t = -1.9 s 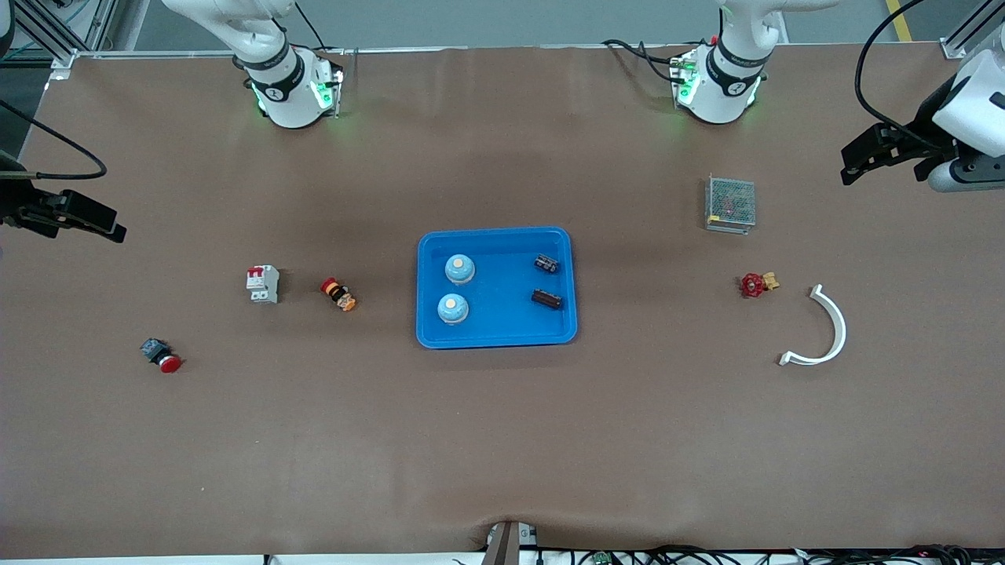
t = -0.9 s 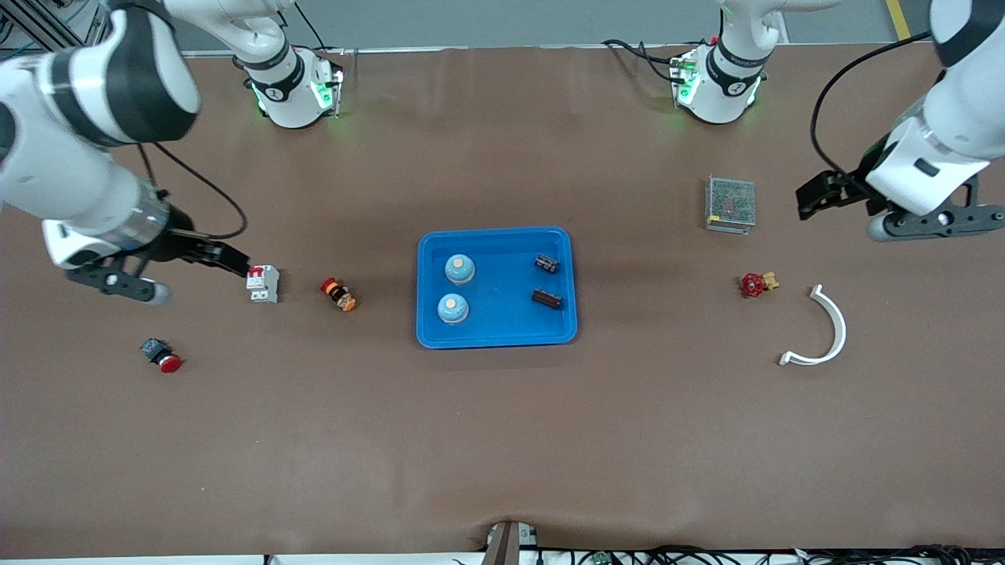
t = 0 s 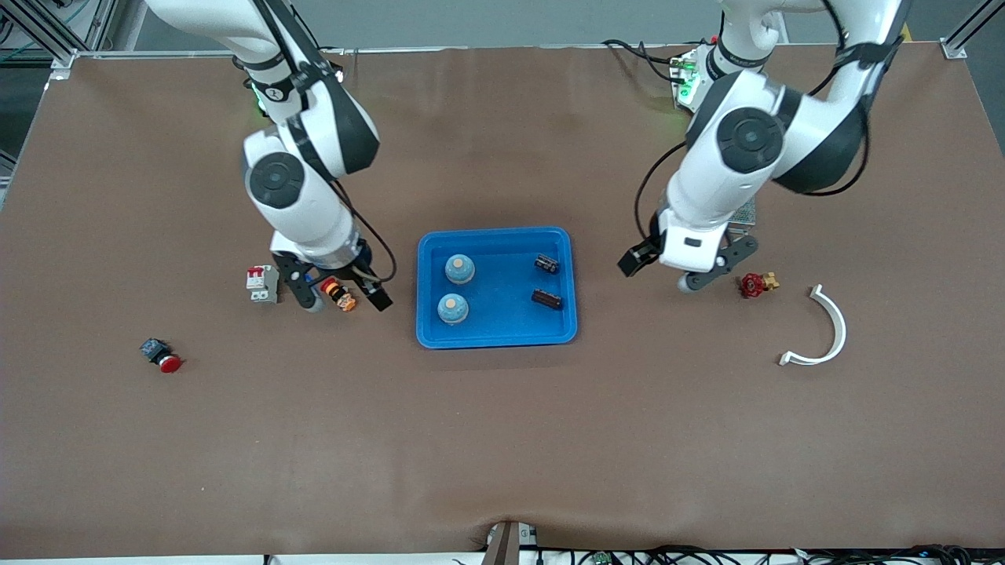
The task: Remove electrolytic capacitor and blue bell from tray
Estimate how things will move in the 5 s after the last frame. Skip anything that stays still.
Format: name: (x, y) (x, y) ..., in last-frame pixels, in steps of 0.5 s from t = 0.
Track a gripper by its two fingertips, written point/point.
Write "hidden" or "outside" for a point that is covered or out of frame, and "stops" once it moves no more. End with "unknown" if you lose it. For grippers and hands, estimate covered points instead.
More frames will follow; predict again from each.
blue bell: (452, 309) (452, 309) (452, 309) (452, 309) (452, 309) (452, 309) (452, 310) (425, 311) (372, 319) (320, 327) (294, 328)
robot's left gripper: (630, 272)/(669, 246) (576, 290)/(601, 265) (544, 301)/(561, 282) (535, 300)/(549, 285) (539, 299)/(547, 289) (543, 310)/(552, 300) (586, 301)/(595, 290) (639, 281)/(649, 271) (672, 277)/(683, 267) (703, 274)/(713, 265) (709, 270)/(719, 260)
robot's right gripper: (363, 268)/(386, 303) (406, 272)/(424, 307) (431, 282)/(443, 317) (436, 292)/(448, 327) (440, 292)/(452, 328) (448, 288)/(460, 323) (450, 297)/(460, 321) (423, 297)/(442, 319) (347, 309)/(376, 322) (306, 323)/(336, 327) (282, 326)/(311, 326)

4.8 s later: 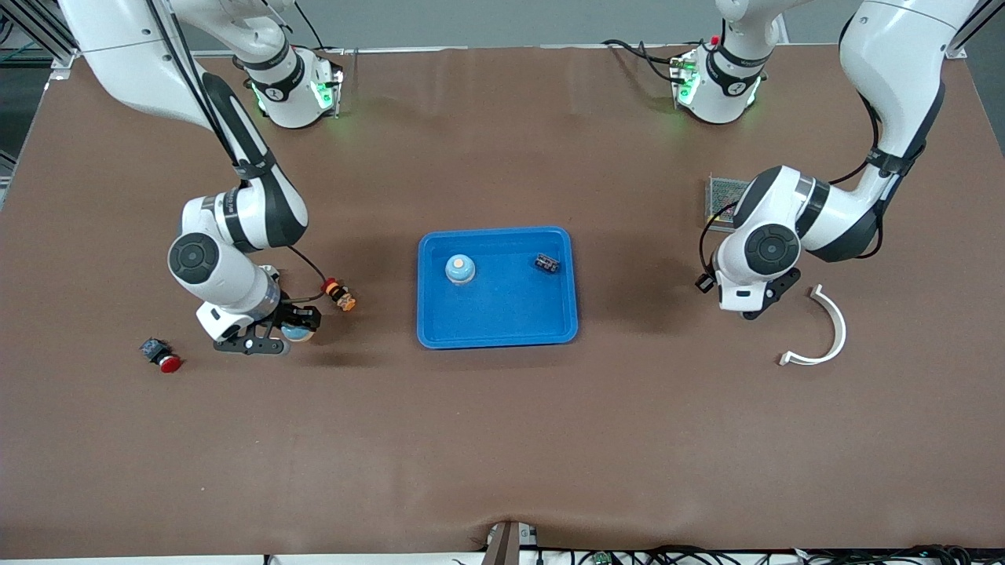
robot's left gripper: (710, 273)/(720, 264) (715, 264)/(725, 255) (711, 264)/(721, 255) (709, 265)/(721, 255) (704, 282)/(732, 254) (687, 295)/(715, 266) (627, 304)/(650, 269) (584, 303)/(604, 267) (551, 294)/(565, 260) (541, 286)/(554, 255) (537, 280)/(550, 251)
robot's right gripper: (284, 326)/(313, 327) (277, 326)/(306, 325) (277, 327)/(305, 326) (281, 328)/(309, 327) (278, 321)/(317, 322) (327, 300)/(366, 309) (404, 270)/(445, 272) (443, 254)/(483, 253) (438, 263)/(476, 263) stops

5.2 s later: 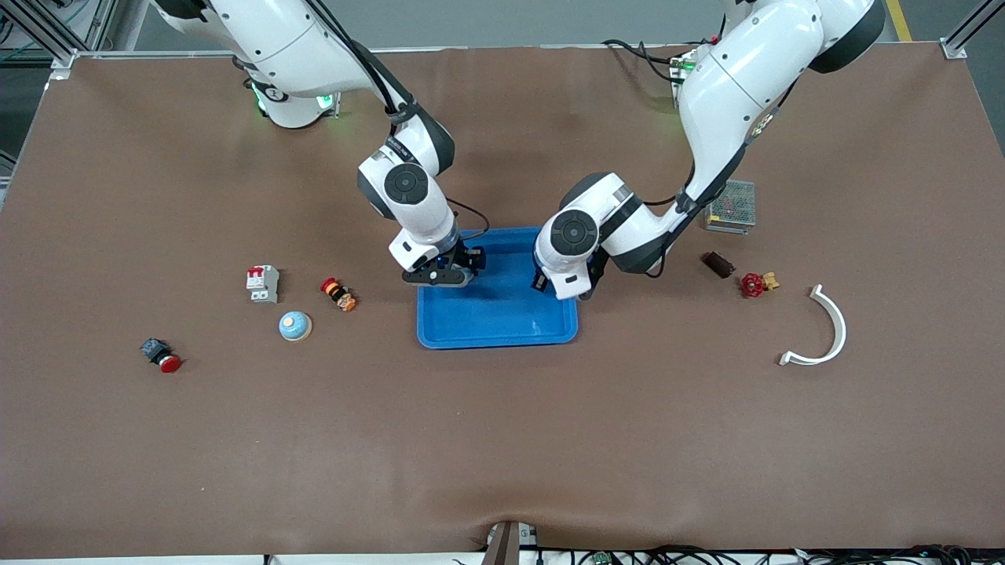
blue bell: (460, 268) (427, 276) (395, 284) (327, 300) (248, 320) (223, 326) stops
robot's left gripper: (537, 279)/(550, 251) (541, 271)/(547, 258) (545, 282)/(551, 269) (591, 296)/(600, 283) (664, 307)/(675, 295) (733, 308)/(745, 298) (758, 312)/(771, 303) (769, 322)/(782, 314) (763, 328)/(779, 318) (767, 348)/(803, 325) (792, 353)/(835, 334)
robot's right gripper: (444, 270)/(477, 271) (438, 275)/(464, 276) (390, 284)/(419, 284) (294, 313)/(323, 309) (221, 332)/(249, 325) (210, 334)/(235, 326) stops

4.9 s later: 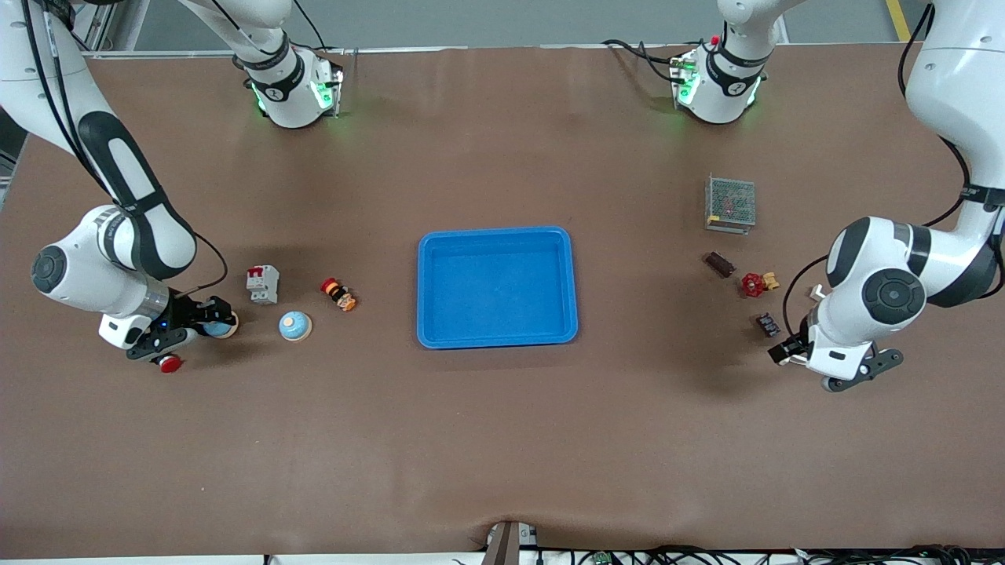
robot's left gripper: (781, 354)/(822, 335) (823, 347)/(874, 330) (820, 340)/(871, 323) (838, 307)/(893, 296) (822, 263)/(886, 254) (799, 233)/(862, 226) (802, 200)/(866, 197) (826, 195)/(889, 193) (836, 190)/(900, 187) stops
robot's right gripper: (208, 331)/(233, 322) (205, 333)/(237, 320) (183, 335)/(222, 320) (147, 336)/(190, 320) (121, 306)/(172, 294) (90, 247)/(151, 240) (98, 212)/(159, 208) (75, 200)/(135, 205) (62, 193)/(121, 199) (65, 194)/(124, 200) (71, 193)/(129, 199)

